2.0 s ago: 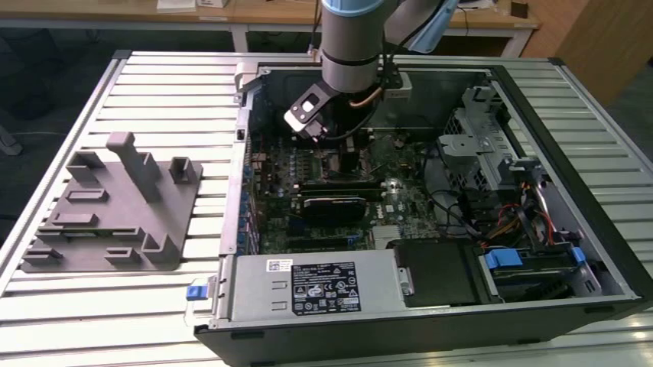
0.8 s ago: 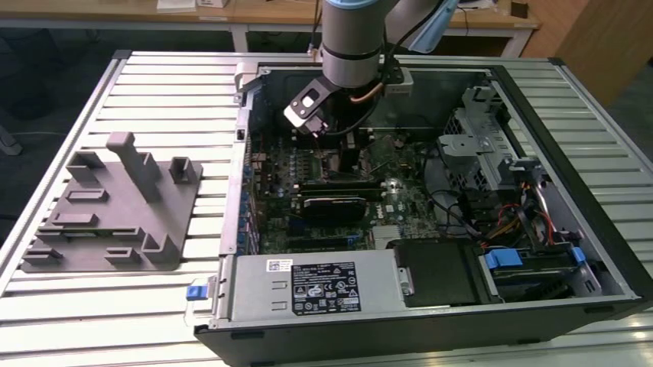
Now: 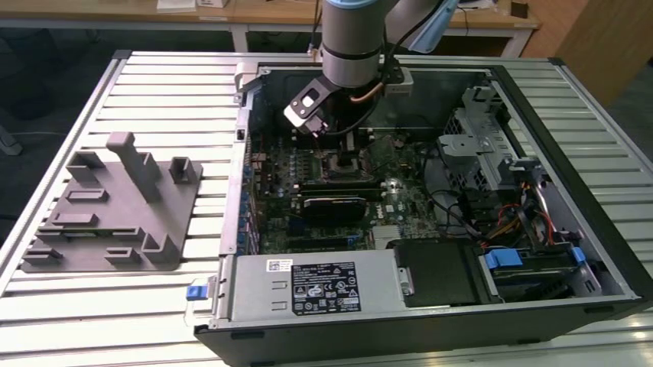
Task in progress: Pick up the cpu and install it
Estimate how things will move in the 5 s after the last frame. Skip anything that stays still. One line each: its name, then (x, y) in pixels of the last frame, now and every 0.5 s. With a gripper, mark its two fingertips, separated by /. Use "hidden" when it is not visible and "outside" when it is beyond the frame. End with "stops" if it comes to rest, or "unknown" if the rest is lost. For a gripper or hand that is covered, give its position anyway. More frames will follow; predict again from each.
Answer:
gripper: (344, 166)/(343, 157) (343, 161)/(343, 161) (343, 161)/(343, 161) (343, 162)/(343, 162) (343, 163)/(343, 163) (343, 164)/(343, 164) (343, 164)/(343, 164) (343, 164)/(343, 164) (343, 163)/(343, 162) (344, 158)/(344, 157) (345, 152)/(345, 151)

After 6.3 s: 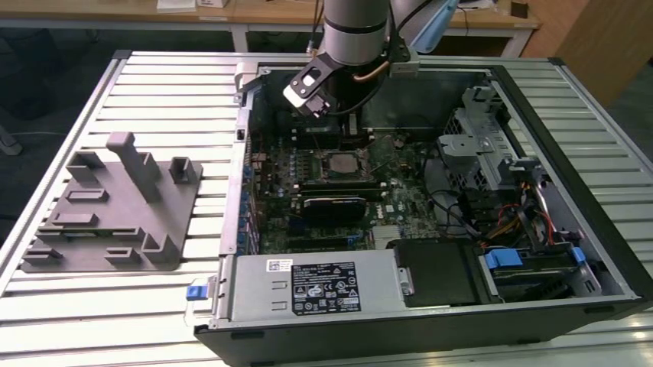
gripper: (345, 149)/(345, 148) (345, 149)/(345, 148) (346, 147)/(346, 146) (346, 142)/(346, 142) (347, 138)/(347, 138) (347, 138)/(347, 138) (349, 138)/(349, 137) (355, 137)/(355, 137) (361, 137)/(361, 137) (368, 136)/(368, 136) (375, 136)/(375, 136)

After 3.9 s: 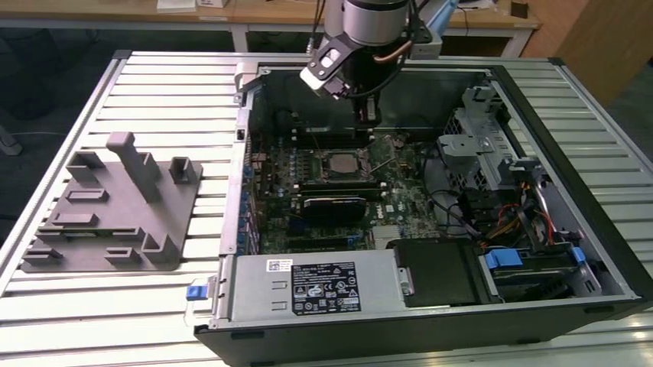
gripper: (360, 137)/(360, 137) (366, 136)/(366, 136) (374, 136)/(374, 136) (381, 135)/(381, 135) (387, 135)/(387, 135) (392, 136)/(392, 135) (396, 137)/(396, 136) (402, 138)/(402, 138) (404, 141)/(404, 140) (404, 144)/(403, 144) (403, 147)/(403, 146)

